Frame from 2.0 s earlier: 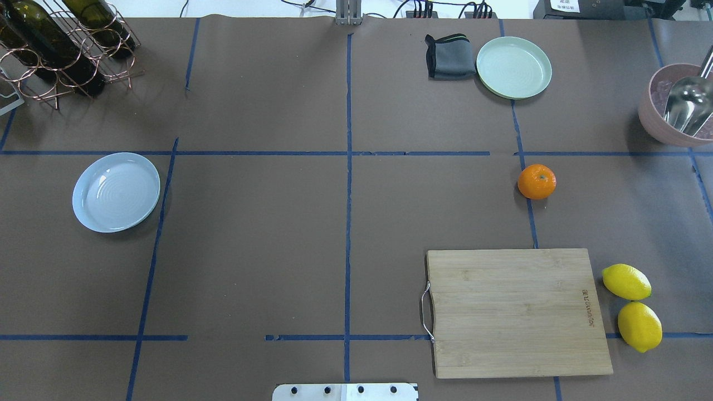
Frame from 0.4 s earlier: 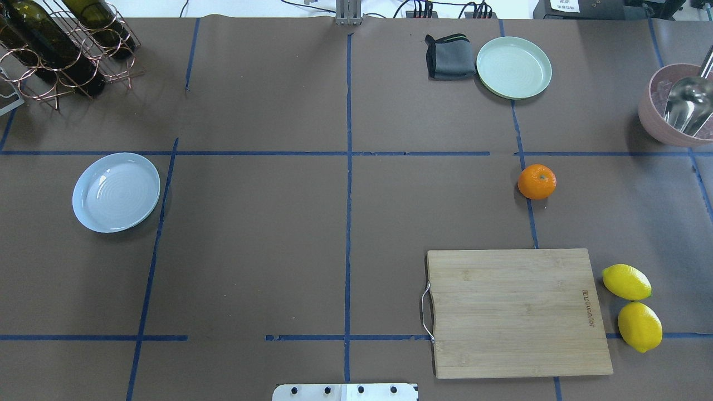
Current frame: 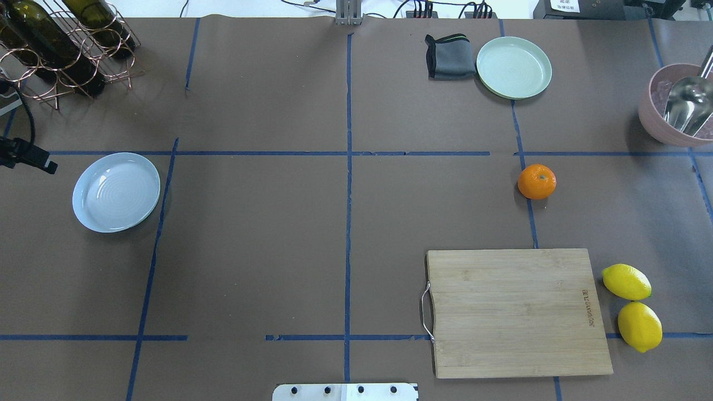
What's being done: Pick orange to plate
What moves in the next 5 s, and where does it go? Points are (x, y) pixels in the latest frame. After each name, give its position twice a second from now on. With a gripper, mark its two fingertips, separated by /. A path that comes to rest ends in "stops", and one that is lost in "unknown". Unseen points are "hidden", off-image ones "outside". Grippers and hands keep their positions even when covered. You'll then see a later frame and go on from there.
light blue plate: (116, 193) (116, 193) (116, 193) (116, 193) (116, 193) (136, 196) (183, 190) (308, 190) (344, 206) (354, 212) (356, 214)
robot's left gripper: (13, 162)/(50, 168) (48, 183)/(84, 188) (57, 190)/(92, 196) (62, 193)/(93, 198) (78, 198)/(89, 200) (101, 193)/(103, 194) (166, 167)/(168, 167) (279, 197)/(280, 196) (308, 213)/(309, 213) (314, 216)/(315, 216) (309, 217)/(325, 215)
robot's right gripper: outside outside outside outside outside outside outside outside (672, 133)/(712, 130) (619, 147)/(659, 143) (568, 161)/(608, 159)

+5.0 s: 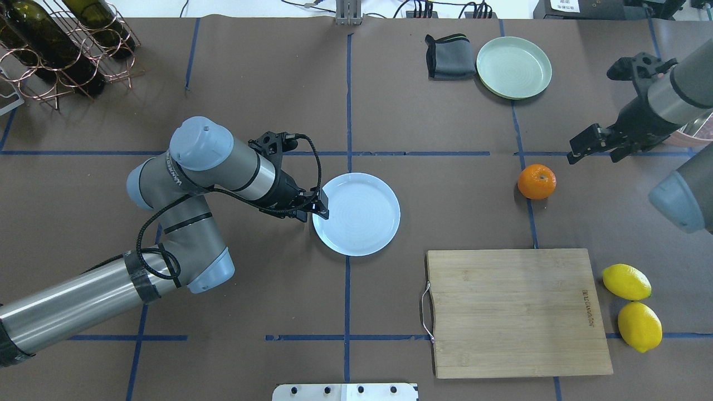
orange: (537, 182) (537, 182) (537, 182) (532, 180) (525, 177) (517, 174) (451, 181) (373, 206) (362, 215) stops
robot's left gripper: (311, 217)/(325, 216) (297, 215)/(331, 210) (297, 210)/(332, 205) (293, 200)/(328, 195) (242, 195)/(276, 189) (139, 162)/(170, 151) (12, 145)/(45, 144) outside outside outside outside
robot's right gripper: (570, 160)/(611, 158) (533, 169)/(574, 169) (523, 175)/(563, 174) (519, 178)/(558, 177) (517, 184)/(554, 182) (499, 175)/(530, 174) (407, 175)/(440, 181) (353, 203)/(386, 210) (347, 213)/(379, 218) (342, 209)/(382, 216) (420, 157)/(465, 167)

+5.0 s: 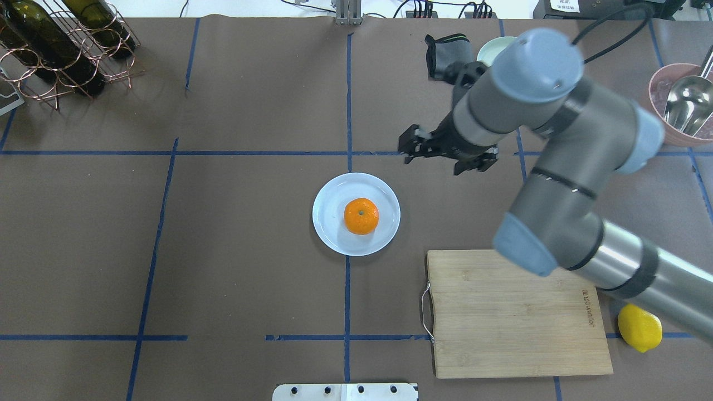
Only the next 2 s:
robot's right gripper: (408, 162)/(453, 172) (610, 130)/(658, 128) outside outside outside

